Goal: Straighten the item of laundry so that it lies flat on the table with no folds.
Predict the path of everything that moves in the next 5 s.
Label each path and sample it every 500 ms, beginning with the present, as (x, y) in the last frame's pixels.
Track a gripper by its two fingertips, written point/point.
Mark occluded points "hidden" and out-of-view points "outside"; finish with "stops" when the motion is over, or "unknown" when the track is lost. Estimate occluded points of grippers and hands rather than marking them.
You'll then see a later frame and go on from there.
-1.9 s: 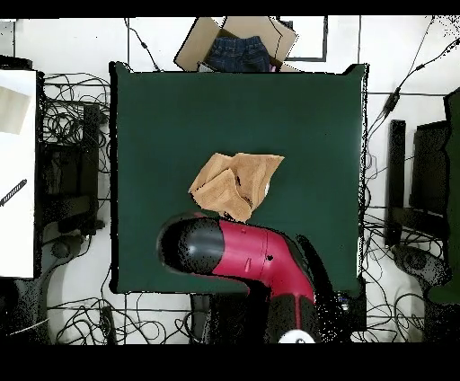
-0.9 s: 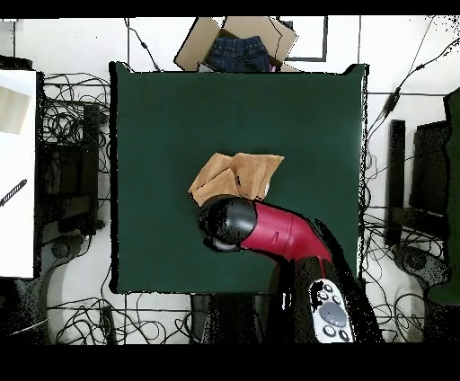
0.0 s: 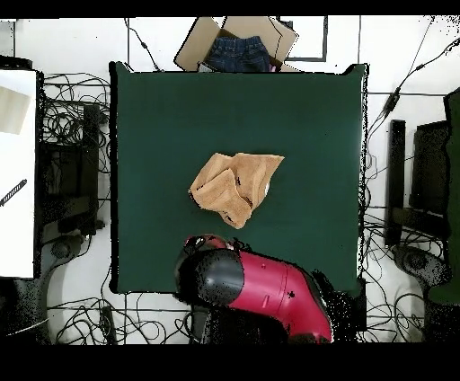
gripper: (209, 241)/(226, 242) (214, 244)/(231, 247) (216, 264)/(232, 267) (215, 265)/(229, 266) (208, 266)/(223, 266) (204, 264)/(218, 265) (207, 255)/(220, 255) (209, 251)/(223, 251) (212, 241)/(225, 241) (213, 225)/(227, 225) (214, 219)/(227, 219)

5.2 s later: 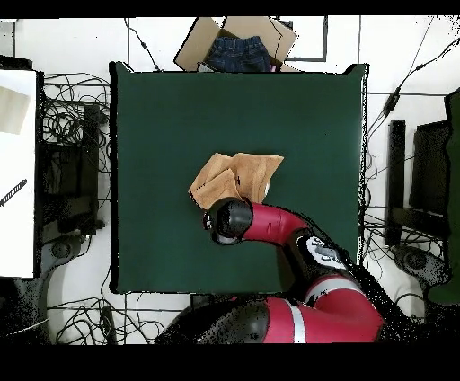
gripper: (213, 220)/(226, 220) (209, 221)/(222, 220) (208, 220)/(222, 220) (211, 219)/(225, 219) (216, 197)/(231, 197) (219, 185)/(233, 185) (218, 179)/(232, 179) (207, 171)/(220, 169) (208, 177)/(222, 175) (217, 180)/(230, 179) (218, 180)/(231, 180)

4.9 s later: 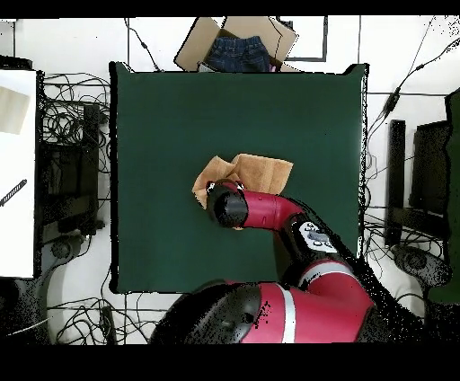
tan towel: (240, 188) (241, 188) (241, 188) (240, 191) (229, 202) (215, 211) (212, 206) (211, 204) (205, 203) stops
gripper: (218, 180)/(231, 180) (223, 180)/(223, 180) (223, 180)/(223, 180) (223, 183)/(223, 183) (217, 205)/(217, 205) (213, 213)/(213, 213) (212, 208)/(213, 208) (207, 208)/(219, 207) (205, 207)/(222, 206) (203, 205)/(220, 205) (197, 203)/(213, 202)

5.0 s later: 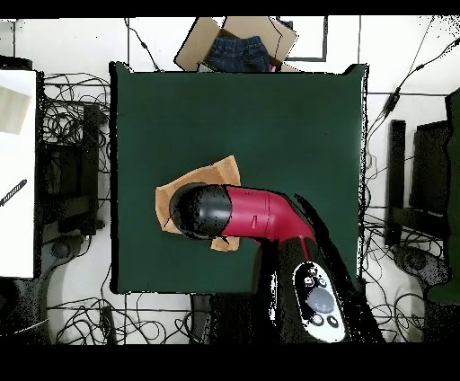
gripper: (197, 203)/(213, 202) (197, 200)/(212, 198) (197, 200)/(212, 198) (200, 199)/(214, 198) (195, 199)/(208, 197) (190, 203)/(203, 201) (192, 207)/(204, 205) (193, 206)/(206, 205) (200, 205)/(200, 205) stops

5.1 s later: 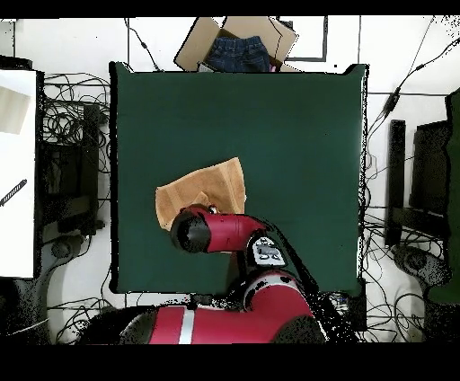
tan towel: (207, 205) (209, 210) (212, 210) (214, 211) (222, 215) (231, 210) (236, 199) (238, 195) (239, 194) (243, 193) (242, 185)
gripper: (203, 206)/(203, 206) (212, 223)/(212, 223) (222, 222)/(222, 222) (223, 225)/(223, 225) (229, 230)/(229, 230) (244, 224)/(244, 224) (252, 205)/(252, 205) (250, 198)/(250, 198) (252, 200)/(252, 200) (252, 201)/(252, 201) (255, 178)/(255, 178)

